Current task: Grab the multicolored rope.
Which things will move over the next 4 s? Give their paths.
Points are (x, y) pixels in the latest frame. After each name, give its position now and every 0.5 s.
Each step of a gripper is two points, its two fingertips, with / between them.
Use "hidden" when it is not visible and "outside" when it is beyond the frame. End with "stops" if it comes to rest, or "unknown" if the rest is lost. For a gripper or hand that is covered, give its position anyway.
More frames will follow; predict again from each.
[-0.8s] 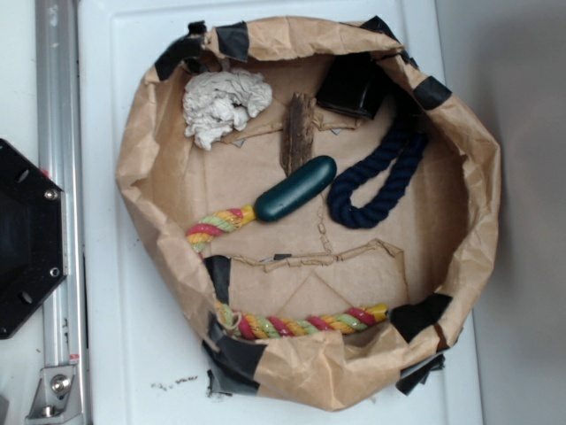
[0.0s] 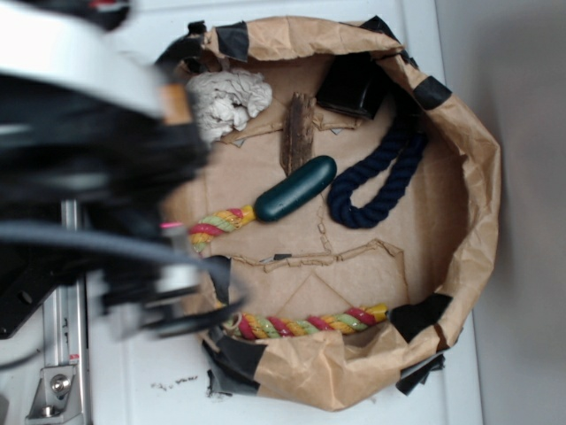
multicolored rope: (270, 314) (270, 314) (270, 314) (270, 314) (276, 295) (278, 280) (276, 272) (275, 264) (274, 259)
robot's right gripper: (155, 130)/(180, 258) (302, 166)/(319, 256) (270, 273)/(277, 359) (274, 298)/(278, 379) (297, 255)/(302, 336) (318, 226)/(327, 310) (308, 261)/(314, 343) (301, 258)/(308, 316) (317, 219)/(322, 258)

